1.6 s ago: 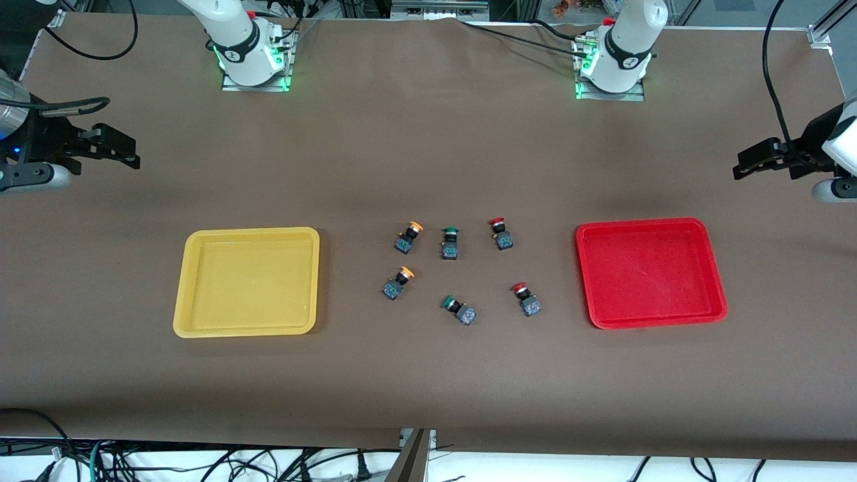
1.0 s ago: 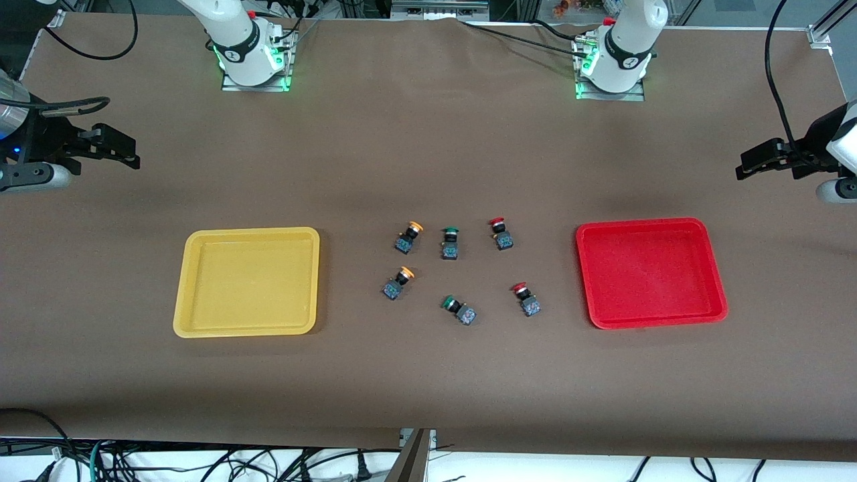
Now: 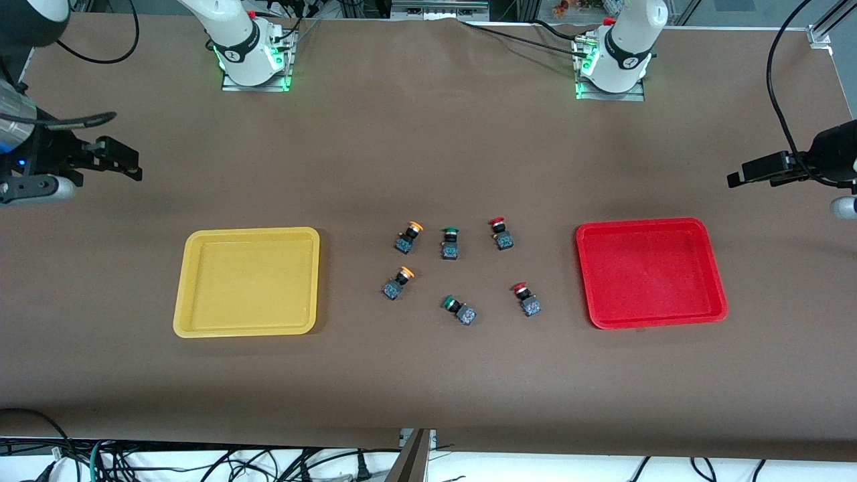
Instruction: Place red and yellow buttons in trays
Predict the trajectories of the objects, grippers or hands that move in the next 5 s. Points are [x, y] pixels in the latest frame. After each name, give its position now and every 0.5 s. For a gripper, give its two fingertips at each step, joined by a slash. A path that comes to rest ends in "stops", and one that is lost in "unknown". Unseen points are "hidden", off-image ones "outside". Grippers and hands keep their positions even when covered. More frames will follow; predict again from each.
yellow-capped push button: [398, 283] [398, 283] [398, 283] [398, 283] [398, 283] [398, 283] [398, 283] [380, 287] [282, 287] [234, 285] [222, 283]
red-capped push button: [526, 299] [526, 299] [526, 299] [526, 299] [526, 299] [531, 295] [570, 281] [629, 275] [615, 277] stops
robot's left gripper: [729, 182]/[768, 181] [647, 221]/[686, 218] [565, 267]/[600, 255] [531, 302]/[564, 291] [520, 315]/[552, 303] [519, 308]/[537, 302] [562, 283]/[578, 279] [623, 280]/[639, 277] [606, 282]/[634, 279] [568, 261]/[605, 257] [482, 255]/[516, 248]
robot's right gripper: [84, 182]/[138, 177] [113, 220]/[162, 216] [224, 258]/[264, 269] [326, 268]/[357, 287] [366, 288]/[393, 311] [381, 284]/[408, 305] [380, 283]/[405, 301] [372, 294]/[385, 302] [265, 300]/[281, 303] [208, 295]/[224, 295] [201, 295]/[232, 296]

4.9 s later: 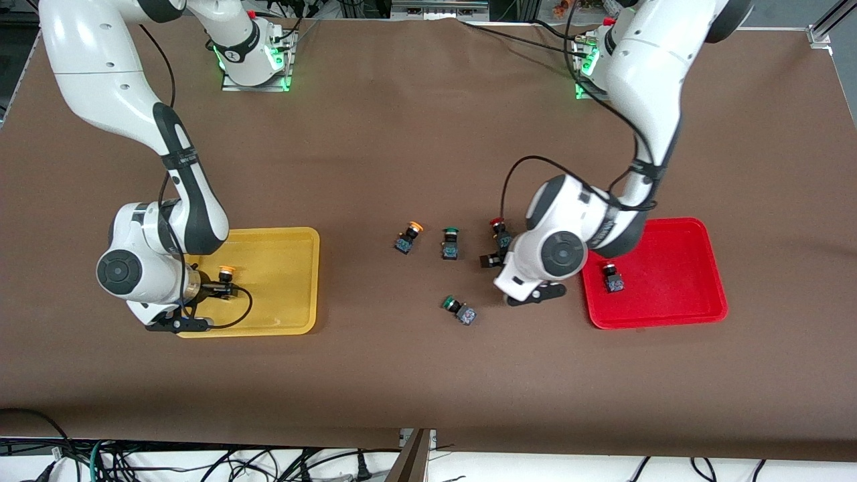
yellow-capped push button: [408, 237] [408, 237] [408, 237] [405, 239] [398, 244] [380, 252] [310, 269] [270, 277] stops
red-capped push button: [501, 233] [501, 235] [502, 237] [532, 246] [599, 265] [653, 282] [649, 291] stops
robot's left gripper: [490, 258]/[525, 251] [488, 241]/[521, 233] [493, 228]/[508, 225] [540, 232]/[554, 230] [628, 249]/[643, 248] [640, 273]/[653, 272] [636, 287]/[659, 285] [675, 270]/[716, 266] [696, 218]/[747, 217] [692, 164]/[746, 164] [694, 165]/[747, 165]
robot's right gripper: [203, 293]/[229, 293] [248, 287]/[285, 294] [353, 258]/[383, 275] [379, 247]/[409, 263] [392, 250]/[406, 258] [365, 267]/[377, 273] [287, 290]/[301, 293] [259, 291]/[273, 292] [235, 298]/[267, 301] [183, 277]/[228, 276] [134, 217]/[186, 215]

